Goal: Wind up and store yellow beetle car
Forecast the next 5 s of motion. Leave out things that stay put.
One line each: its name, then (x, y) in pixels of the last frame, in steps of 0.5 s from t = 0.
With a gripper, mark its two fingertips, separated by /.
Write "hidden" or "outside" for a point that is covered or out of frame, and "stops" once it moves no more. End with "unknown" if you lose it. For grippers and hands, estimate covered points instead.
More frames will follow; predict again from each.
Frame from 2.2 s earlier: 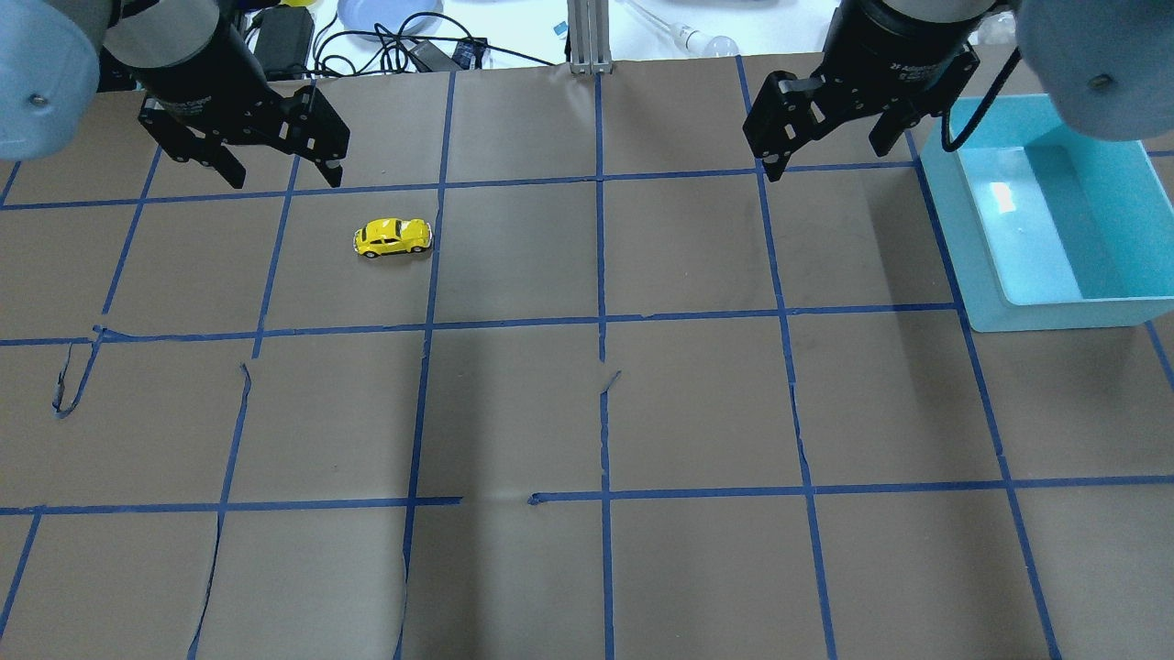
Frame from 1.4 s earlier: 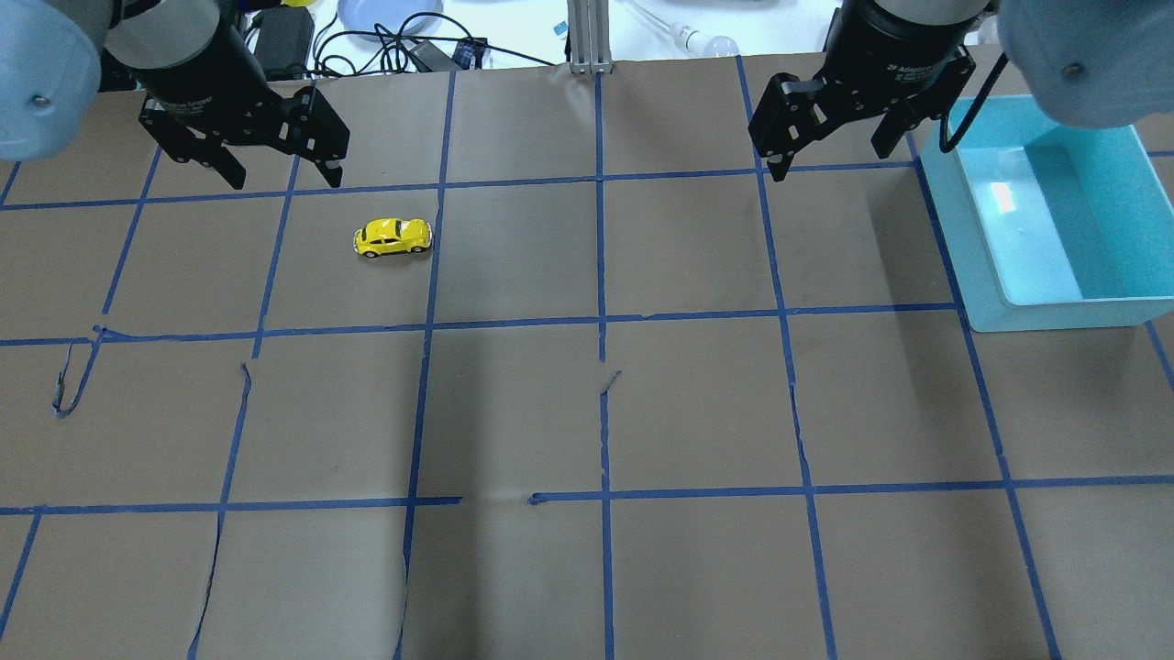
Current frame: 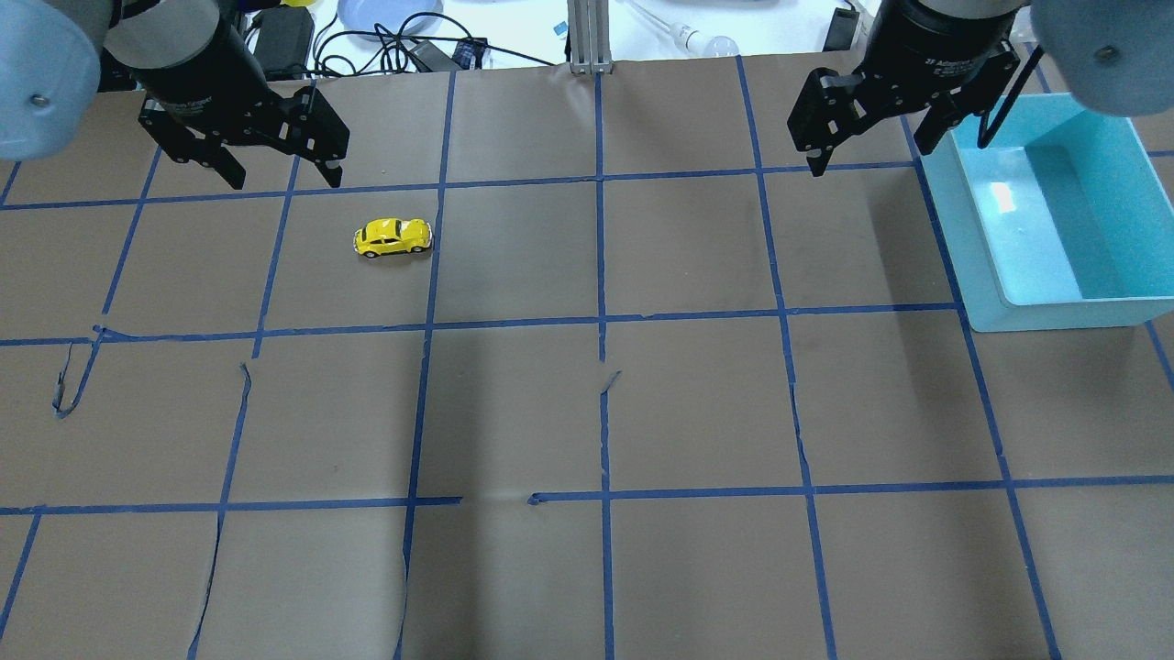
robot's left gripper: (246, 183)/(334, 180) (246, 179)/(334, 176) (247, 173)/(335, 169) (249, 172)/(336, 168) (248, 175)/(335, 172) (253, 173)/(339, 168) (253, 171)/(335, 142) (293, 201)/(346, 147) (350, 233)/(369, 176) (389, 243)/(393, 190) (398, 254)/(400, 203)

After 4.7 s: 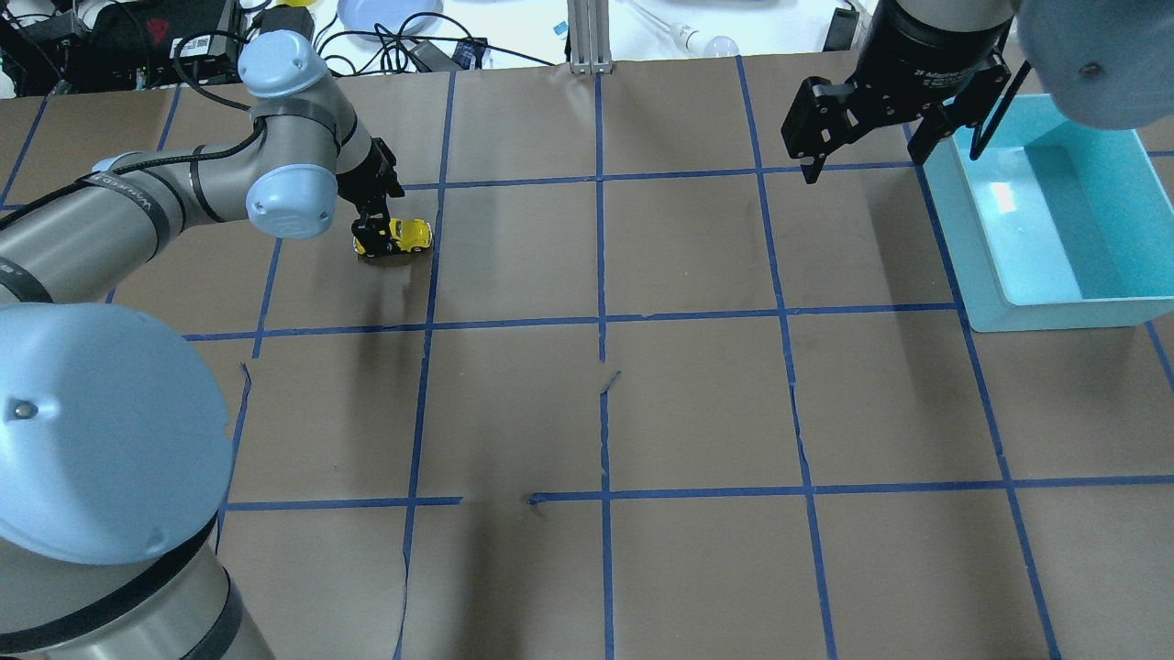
yellow beetle toy car: (393, 236) (393, 236) (393, 233) (402, 225) (420, 221) (436, 227) (451, 234) (417, 236) (376, 237) (336, 238) (331, 238)
robot's left gripper: (394, 250)/(397, 198) (399, 257)/(400, 207) (398, 254)/(400, 211) (400, 234)/(400, 211) (447, 225)/(445, 201) (475, 236)/(475, 212) (462, 243)/(465, 219) (439, 247)/(442, 223) (396, 247)/(401, 224) (345, 249)/(350, 226) (319, 252)/(322, 225)

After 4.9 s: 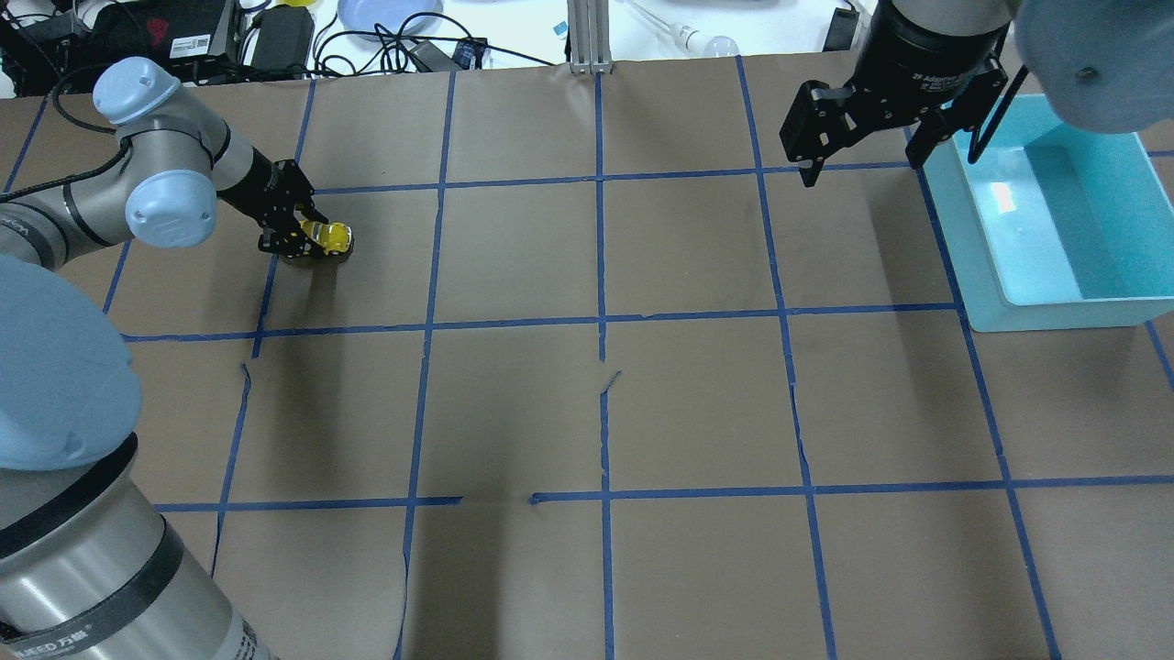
yellow beetle toy car: (314, 238) (409, 235) (652, 224) (736, 220) (821, 217) (882, 214) stops
robot's left gripper: (321, 251)/(325, 228) (315, 245)/(318, 198) (306, 215)/(326, 167) (230, 164)/(291, 120) (151, 141)/(239, 103) (175, 151)/(273, 129) (222, 171)/(316, 167) (236, 189)/(329, 185) (248, 191)/(338, 188) (248, 188)/(338, 187) (246, 182)/(336, 181)
robot's right gripper: (810, 177)/(908, 161) (810, 177)/(907, 161) (810, 178)/(906, 161) (810, 179)/(906, 162) (809, 180)/(905, 162) (829, 149)/(910, 121) (903, 167)/(938, 118) (900, 190)/(901, 136) (887, 235)/(876, 184) (883, 235)/(873, 191) (883, 225)/(877, 199)

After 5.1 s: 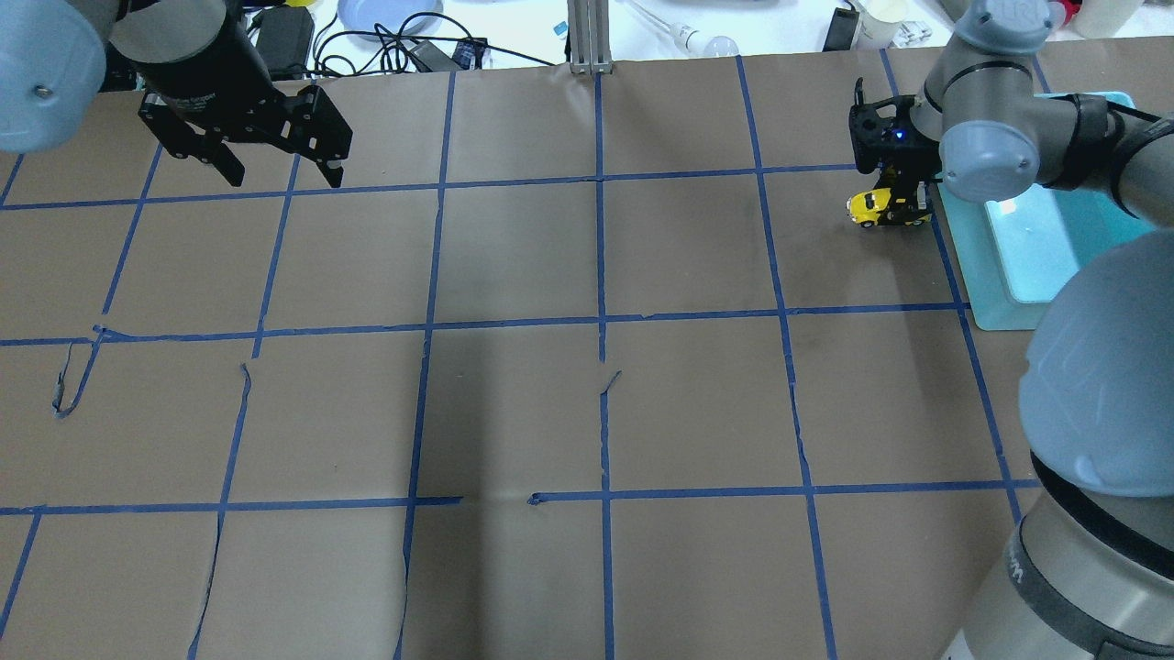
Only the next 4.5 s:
yellow beetle toy car: (888, 207) (976, 166) (1052, 154) (1059, 197) (1046, 217) (1036, 224) stops
robot's left gripper: (245, 180)/(335, 179) (240, 166)/(330, 165) (238, 162)/(328, 161) stops
robot's right gripper: (886, 217)/(881, 192) (927, 161)/(924, 133) (1056, 163)/(1050, 136) (1061, 207)/(1051, 181) (1051, 230)/(1040, 205) (1070, 216)/(1055, 162) (1023, 156)/(1037, 96) (906, 116)/(941, 56) (791, 117)/(859, 74) (784, 134)/(876, 109)

